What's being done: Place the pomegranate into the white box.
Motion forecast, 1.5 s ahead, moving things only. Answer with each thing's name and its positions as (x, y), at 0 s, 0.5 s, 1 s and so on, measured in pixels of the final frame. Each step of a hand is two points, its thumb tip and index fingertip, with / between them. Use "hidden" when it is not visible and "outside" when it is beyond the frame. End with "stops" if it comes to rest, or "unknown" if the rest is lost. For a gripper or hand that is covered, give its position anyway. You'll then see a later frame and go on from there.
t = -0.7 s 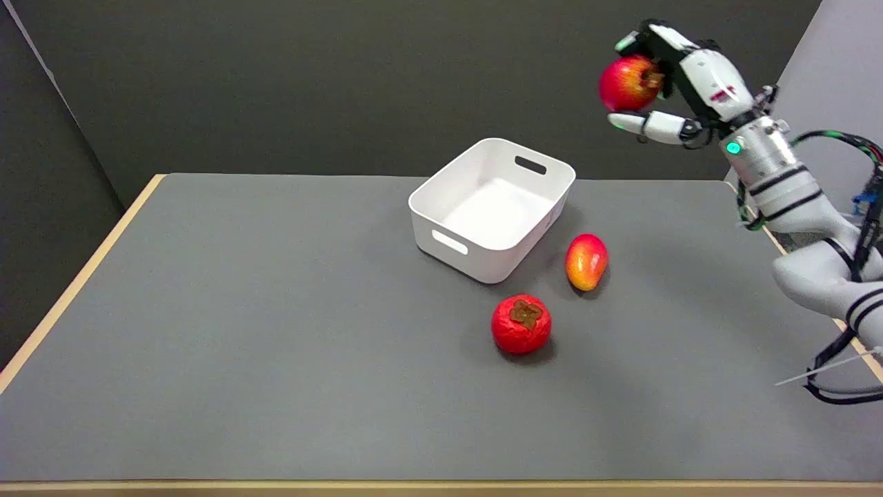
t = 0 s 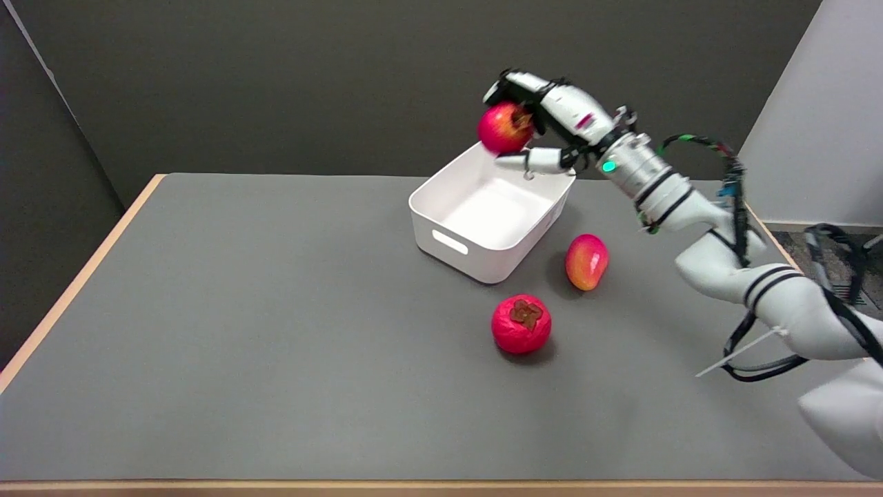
red pomegranate: (505, 128) (464, 179) (491, 229) (505, 229)
five-fingered robot hand: (498, 162)/(487, 99) (458, 210)/(443, 155) (444, 213)/(430, 157) (464, 184)/(450, 120)

